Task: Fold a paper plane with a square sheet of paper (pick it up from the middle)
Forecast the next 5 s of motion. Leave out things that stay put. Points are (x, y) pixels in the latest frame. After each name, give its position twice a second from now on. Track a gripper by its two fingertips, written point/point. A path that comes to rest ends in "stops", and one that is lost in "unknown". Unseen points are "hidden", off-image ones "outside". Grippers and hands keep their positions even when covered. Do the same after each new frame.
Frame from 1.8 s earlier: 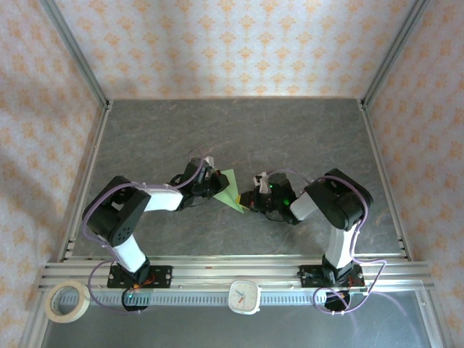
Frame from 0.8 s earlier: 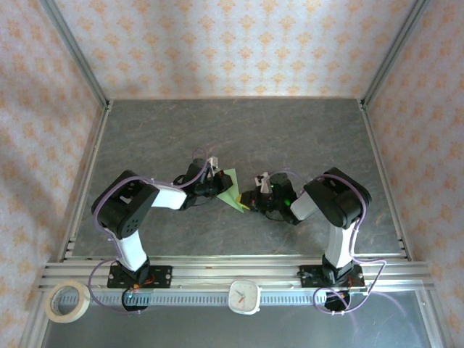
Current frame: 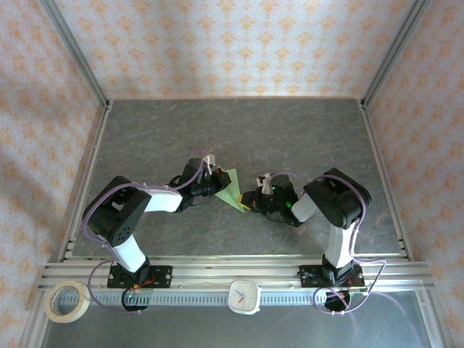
robot's left gripper: (231, 179)/(231, 178) (234, 180)/(234, 180) (234, 184)/(234, 184) (235, 184)/(235, 184) (238, 185)/(238, 185) (229, 180)/(229, 180) (223, 189)/(223, 189) (220, 191)/(220, 191) (230, 180)/(230, 180) (233, 183)/(233, 183) (236, 182)/(236, 182)

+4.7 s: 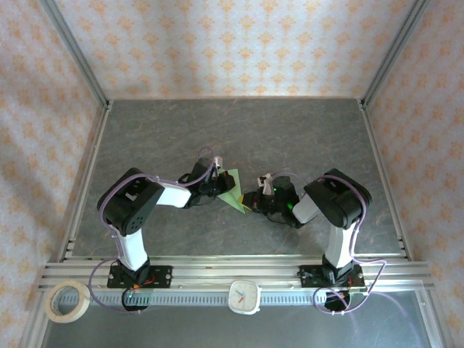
robot's right gripper: (239, 201)/(239, 202) (239, 202)/(239, 202) (239, 201)/(241, 202) (245, 196)/(246, 197) (236, 194)/(236, 194) (240, 205)/(240, 205) (238, 199)/(238, 200) (238, 205)/(238, 205) (244, 210)/(244, 210) (240, 201)/(241, 201) (240, 209)/(240, 209)

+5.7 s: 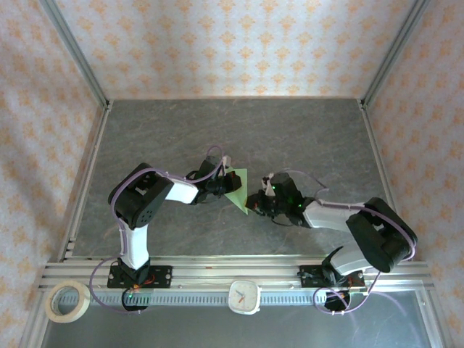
folded green paper: (236, 188) (236, 188) (237, 189) (238, 193) (239, 196) (239, 196) (240, 196) (243, 199) stops
robot's left gripper: (241, 183)/(241, 183) (241, 183)/(241, 183) (241, 183)/(242, 183) (242, 178)/(244, 178) (244, 190)/(244, 190) (245, 189)/(245, 189) (244, 188)/(245, 188) (246, 192)/(246, 192) (241, 190)/(241, 190) (229, 176)/(230, 176) (244, 183)/(244, 183)
robot's right gripper: (245, 205)/(245, 205) (237, 199)/(237, 199) (241, 199)/(241, 199) (245, 206)/(245, 206) (245, 208)/(245, 208) (243, 197)/(243, 197) (247, 201)/(247, 201) (250, 206)/(250, 206) stops

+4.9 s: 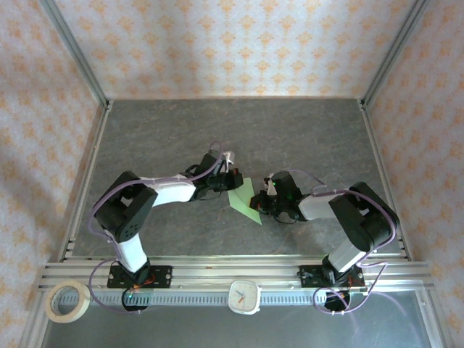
robot's left gripper: (242, 180)/(242, 180) (241, 189)/(242, 189) (242, 188)/(242, 188) (242, 188)/(242, 188) (242, 188)/(243, 188) (243, 188)/(243, 188) (243, 188)/(243, 188) (241, 187)/(243, 187) (247, 189)/(247, 189) (240, 187)/(240, 187) (229, 170)/(229, 170)
robot's right gripper: (250, 206)/(250, 207) (251, 207)/(251, 207) (243, 201)/(243, 201) (255, 215)/(255, 215) (261, 222)/(261, 222) (254, 203)/(254, 203) (252, 209)/(252, 209) stops

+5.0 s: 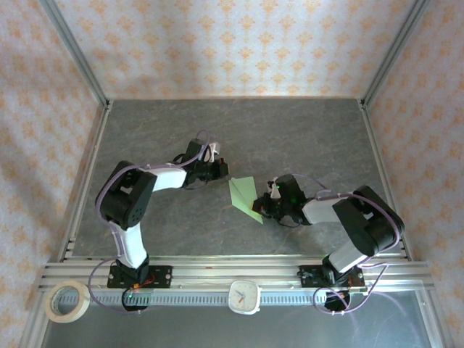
folded green paper: (245, 198) (245, 198) (246, 198) (246, 198) (246, 199) (246, 199) (248, 196) (257, 183) (269, 166) (268, 165) (259, 174)
robot's left gripper: (228, 171)/(229, 171) (246, 182)/(246, 182) (244, 188)/(244, 188) (244, 189)/(244, 189) (245, 189)/(245, 189) (245, 189)/(245, 189) (242, 186)/(245, 186) (229, 170)/(234, 170) (201, 172)/(206, 170) (171, 169)/(179, 164) (169, 174)/(178, 167)
robot's right gripper: (251, 209)/(251, 209) (257, 202)/(261, 205) (259, 221)/(264, 225) (259, 220)/(265, 225) (257, 214)/(262, 220) (258, 215)/(260, 217) (259, 214)/(260, 214) (264, 202)/(264, 202) (275, 190)/(275, 190) (263, 197)/(264, 197) (241, 193)/(253, 192)

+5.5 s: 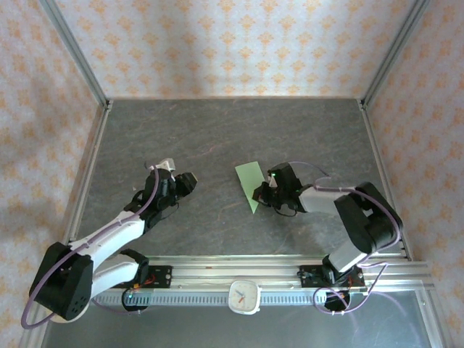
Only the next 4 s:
folded green paper: (251, 183) (255, 186) (254, 195) stops
robot's left gripper: (189, 179)/(194, 177) (198, 179)/(199, 179) (213, 178)/(214, 178) (249, 178)/(249, 177) (249, 186)/(249, 186) stops
robot's right gripper: (253, 197)/(253, 197) (252, 200)/(252, 200) (245, 189)/(247, 192) (262, 192)/(266, 197) (262, 192)/(269, 197) (261, 192)/(268, 198) (259, 185)/(264, 189) (256, 185)/(260, 187) (261, 192)/(261, 193)

